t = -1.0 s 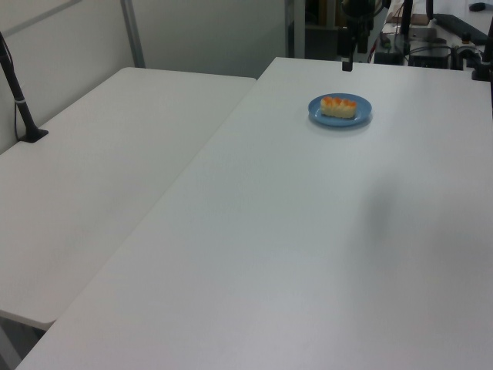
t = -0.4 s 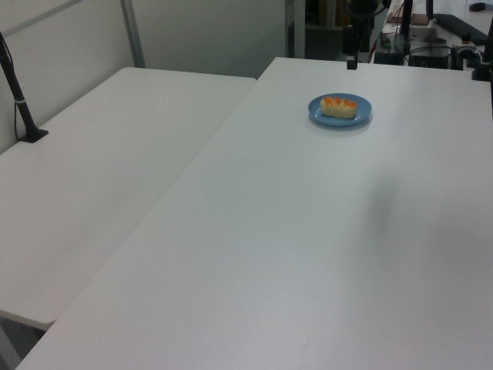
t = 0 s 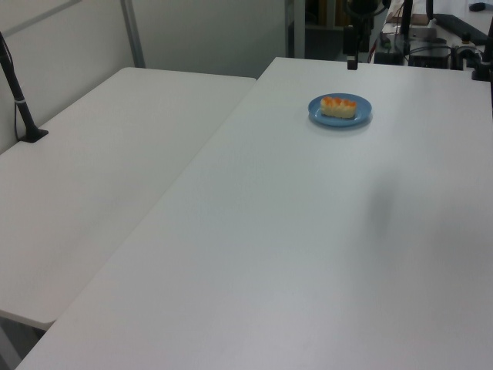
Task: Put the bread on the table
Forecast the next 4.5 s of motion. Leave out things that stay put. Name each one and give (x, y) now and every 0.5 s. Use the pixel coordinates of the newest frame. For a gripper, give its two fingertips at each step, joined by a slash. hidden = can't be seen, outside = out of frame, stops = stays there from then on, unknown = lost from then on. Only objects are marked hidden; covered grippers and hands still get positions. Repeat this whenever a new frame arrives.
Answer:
bread loaf: (338, 107) (338, 107) (338, 107) (338, 107) (338, 107) (337, 104) (328, 105) (313, 133) (312, 141) (312, 141)
gripper: (364, 53)/(353, 70) (367, 46)/(359, 61) (363, 75)/(351, 89) (357, 93)/(345, 106) (353, 98)/(340, 111) (343, 105)/(338, 110) (328, 102)/(325, 105) (316, 130)/(311, 137) (317, 114)/(305, 132) (345, 68)/(333, 86)

